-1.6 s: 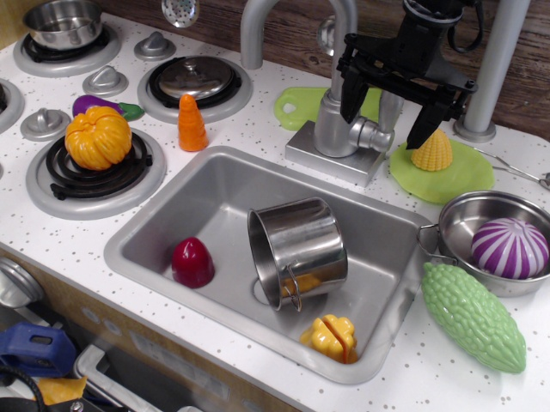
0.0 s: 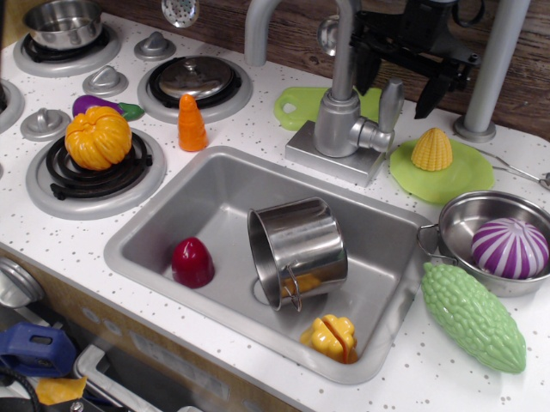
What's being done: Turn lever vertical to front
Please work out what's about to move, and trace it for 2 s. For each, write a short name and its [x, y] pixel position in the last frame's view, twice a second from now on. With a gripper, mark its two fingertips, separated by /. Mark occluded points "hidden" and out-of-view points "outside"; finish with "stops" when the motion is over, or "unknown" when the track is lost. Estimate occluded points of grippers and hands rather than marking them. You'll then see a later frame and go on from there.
silver faucet lever: [386, 116] [384, 118] [377, 125] hidden [375, 135]
black robot gripper: [361, 94]/[417, 118] [374, 105]/[402, 116] [355, 137]/[384, 147] [363, 187]/[373, 189] [360, 141]/[369, 144]

